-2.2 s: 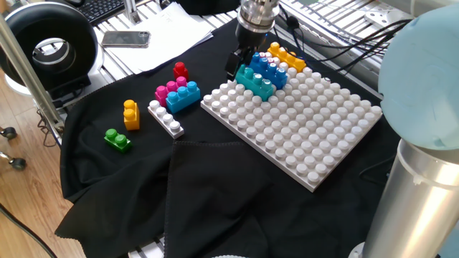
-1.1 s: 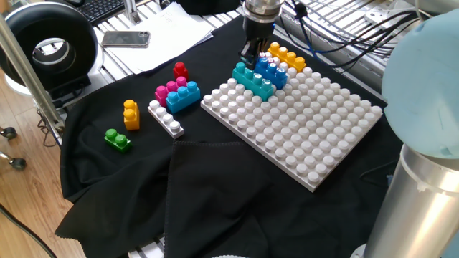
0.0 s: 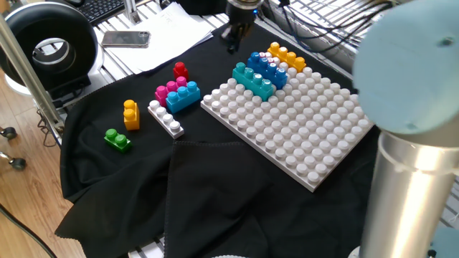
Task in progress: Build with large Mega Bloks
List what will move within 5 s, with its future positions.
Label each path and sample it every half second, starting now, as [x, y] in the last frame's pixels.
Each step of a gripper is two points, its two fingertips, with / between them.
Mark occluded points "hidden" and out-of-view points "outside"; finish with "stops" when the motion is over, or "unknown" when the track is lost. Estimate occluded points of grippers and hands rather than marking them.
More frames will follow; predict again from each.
gripper: [227, 54]/[234, 48] [214, 55]/[224, 48] [214, 56]/[222, 51] [204, 56]/[215, 50] [193, 56]/[205, 49] [188, 60]/[202, 53] [184, 62]/[198, 56] [180, 64]/[196, 59] [171, 64]/[190, 60] [169, 68]/[187, 64] [170, 76]/[183, 73]

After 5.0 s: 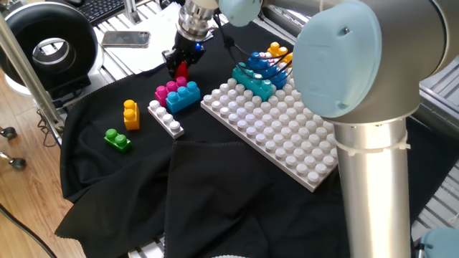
small red block: [181, 71] [185, 70] [198, 68] [208, 72] [218, 76] [227, 80] [231, 74] [229, 70] [227, 70] [226, 75] [226, 77]
gripper: [170, 76]/[183, 72] [175, 75]/[183, 73] [191, 74]/[199, 71] [205, 79]/[212, 76] [214, 84]/[222, 80] [221, 87]/[228, 83] [225, 81]/[232, 77] [221, 77]/[229, 73] [219, 76]/[227, 72] [218, 80]/[226, 76] [218, 82]/[226, 79]

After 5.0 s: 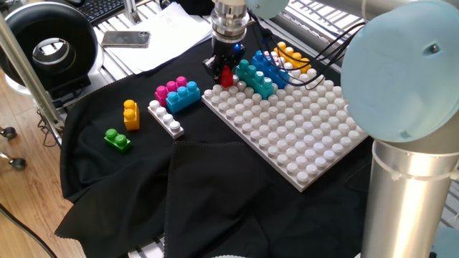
gripper: [218, 82]/[226, 78] [219, 82]/[226, 78] [216, 82]/[227, 75] [213, 81]/[228, 71] [208, 81]/[228, 67] [208, 81]/[227, 67] [209, 77]/[226, 64] [214, 70]/[227, 59] [224, 65]/[225, 64] stops

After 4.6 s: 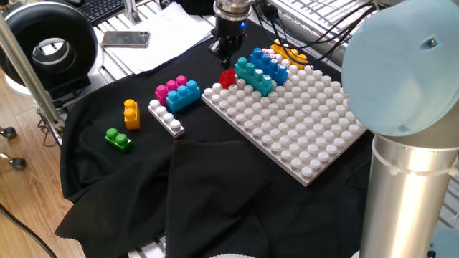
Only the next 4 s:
gripper: [224, 67]/[225, 67] [227, 67]/[227, 67] [232, 65]/[233, 65] [232, 71]/[232, 71] [229, 72]/[229, 72] [225, 70]/[225, 70] [221, 71]/[222, 71] [233, 53]/[234, 53] [244, 49]/[244, 49]

